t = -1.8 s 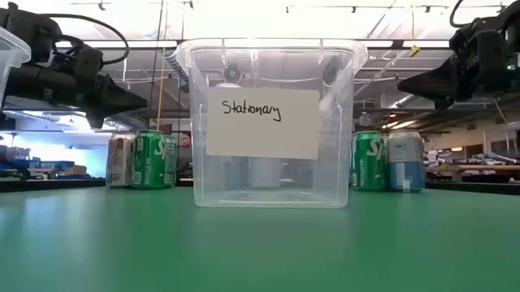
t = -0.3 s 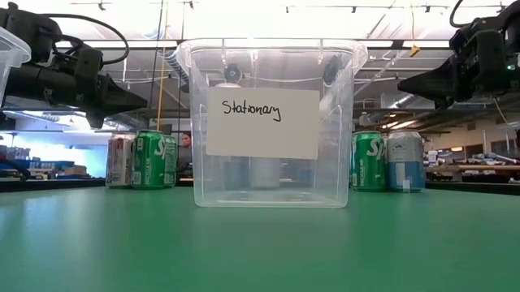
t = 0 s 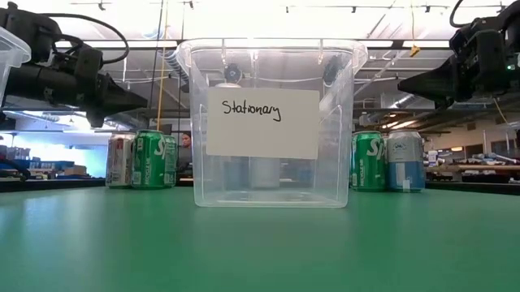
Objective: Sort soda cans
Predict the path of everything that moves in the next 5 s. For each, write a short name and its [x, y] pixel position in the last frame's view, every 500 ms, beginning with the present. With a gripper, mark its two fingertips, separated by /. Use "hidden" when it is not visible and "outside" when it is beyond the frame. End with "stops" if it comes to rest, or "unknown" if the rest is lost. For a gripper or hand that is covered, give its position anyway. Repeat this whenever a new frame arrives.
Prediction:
robot's left gripper: [148, 101]/[148, 100] [148, 69]/[148, 69] [142, 26]/[141, 25] [182, 46]/[181, 45] [198, 69]/[198, 68] [197, 94]/[199, 91] [162, 103]/[168, 101] [150, 118]/[158, 117] [148, 128]/[156, 126] stops

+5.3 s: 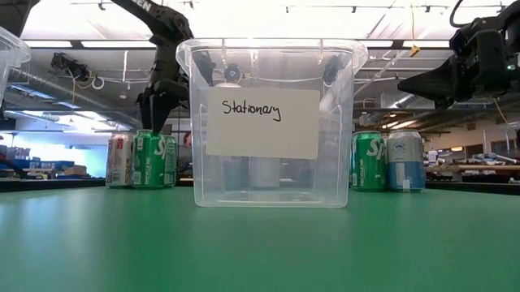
green Sprite can: [149, 160] [149, 160] [147, 156] [171, 122] [219, 76] [242, 69] [240, 98] [239, 127] [237, 151] [237, 152] [239, 155]
robot's left gripper: [147, 135]/[156, 133] [147, 138]/[156, 137] [140, 134]/[145, 133] [167, 103]/[172, 99] [207, 44]/[212, 31] [227, 55]/[228, 37] [236, 88]/[235, 78] [236, 111]/[237, 103] [229, 124]/[229, 117] [230, 123]/[231, 115] [249, 100]/[252, 91]

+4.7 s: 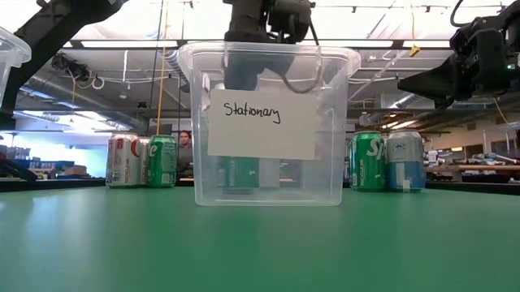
robot's left gripper: [237, 116]/[238, 109] [249, 81]/[256, 70] [226, 76]/[234, 71] [187, 111]/[192, 111] [163, 124]/[161, 126] [164, 127]/[164, 129] [171, 127]/[174, 127] [168, 127]/[174, 127] [164, 128]/[172, 129] [162, 137]/[170, 138] [162, 140]/[170, 141]

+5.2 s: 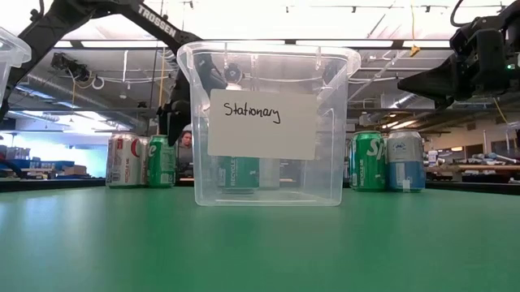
green Sprite can: [239, 155] [239, 155] [239, 155] [239, 155] [239, 155] [239, 155] [237, 155] [234, 154] [231, 154] [228, 154] [227, 153]
green Sprite can: [162, 161] [158, 161] [168, 156] [198, 125] [229, 93] [249, 57] [243, 48] [221, 89] [207, 116] [200, 134] [196, 145]
clear plastic bin labeled Stationary: [269, 123] [269, 123] [269, 123] [269, 123] [269, 123] [269, 123] [258, 122] [232, 120] [216, 119] [206, 119] [200, 119]
robot's left gripper: [163, 144]/[170, 145] [161, 143]/[166, 145] [170, 133]/[175, 134] [207, 93]/[215, 92] [223, 67]/[229, 63] [239, 41]/[240, 31] [241, 8]/outside [215, 69]/[210, 55] [214, 93]/[211, 82] [197, 109]/[193, 102] [201, 114]/[199, 107]

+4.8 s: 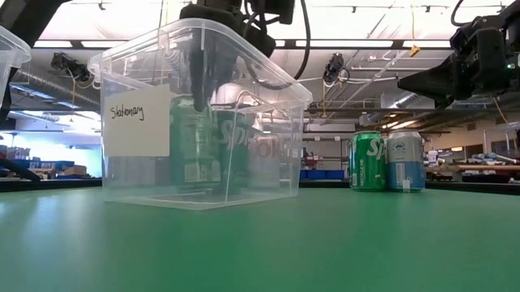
robot's left gripper: [202, 114]/[199, 106] [193, 112]/[190, 104] [204, 100]/[203, 89] [223, 74]/[223, 67] [204, 116]/[204, 115] [214, 111]/[214, 111] [276, 53]/[276, 53] [284, 9]/[284, 9] [225, 33]/[225, 33] [202, 40]/[202, 39] [202, 48]/[202, 47]
robot's right gripper: [398, 84]/[397, 85] [398, 84]/[397, 85] [398, 84]/[397, 85] [398, 84]/[397, 85] [398, 84]/[397, 85] [398, 84]/[397, 85] [398, 84]/[397, 85] [397, 75]/[397, 76] [393, 57]/[393, 59] [360, 74]/[365, 80] [347, 112]/[363, 114]

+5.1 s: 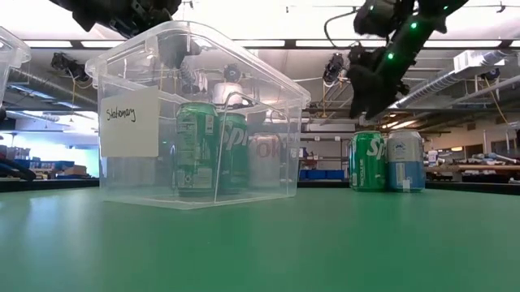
green Sprite can: [197, 149] [197, 149] [197, 149] [197, 149] [198, 149] [202, 149] [208, 149] stops
green Sprite can: [369, 161] [365, 161] [342, 117] [293, 71] [268, 92] [267, 131] [272, 151] [275, 152] stops
clear plastic bin labeled Stationary: [197, 120] [197, 120] [197, 120] [197, 120] [199, 120] [205, 120] [211, 121] stops
robot's left gripper: [201, 49]/[201, 49] [199, 53]/[199, 52] [199, 54]/[199, 54] [204, 51]/[204, 51] [204, 51]/[204, 51] [203, 52]/[203, 52] [200, 57]/[200, 57] [198, 59]/[198, 59] [198, 59]/[198, 59] [195, 64]/[195, 63] [193, 67]/[193, 66]
robot's right gripper: [351, 119]/[367, 120] [358, 149]/[374, 147] [332, 107]/[344, 112] [283, 25]/[295, 36] [259, 67]/[271, 74] [255, 112]/[268, 112] [257, 130]/[272, 127] [264, 122]/[276, 119] [274, 75]/[282, 75] [312, 102]/[317, 103] [347, 112]/[352, 115]

